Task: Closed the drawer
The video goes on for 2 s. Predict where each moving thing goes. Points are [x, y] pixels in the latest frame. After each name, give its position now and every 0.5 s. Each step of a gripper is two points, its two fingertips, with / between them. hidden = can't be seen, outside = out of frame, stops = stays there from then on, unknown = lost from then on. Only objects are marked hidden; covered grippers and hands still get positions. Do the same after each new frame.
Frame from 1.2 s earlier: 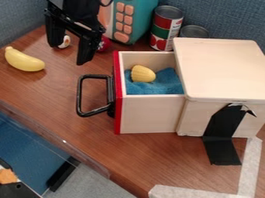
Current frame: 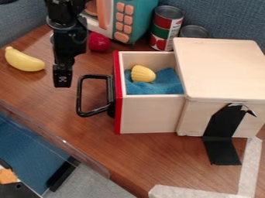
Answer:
wooden drawer with red front and black handle: [142, 92] [146, 92] [150, 92] [154, 92] [173, 92]
black robot gripper: [65, 61]/[62, 85] [71, 66]/[68, 90] [76, 71]/[75, 95] [82, 76]/[81, 100] [100, 78]/[101, 102]

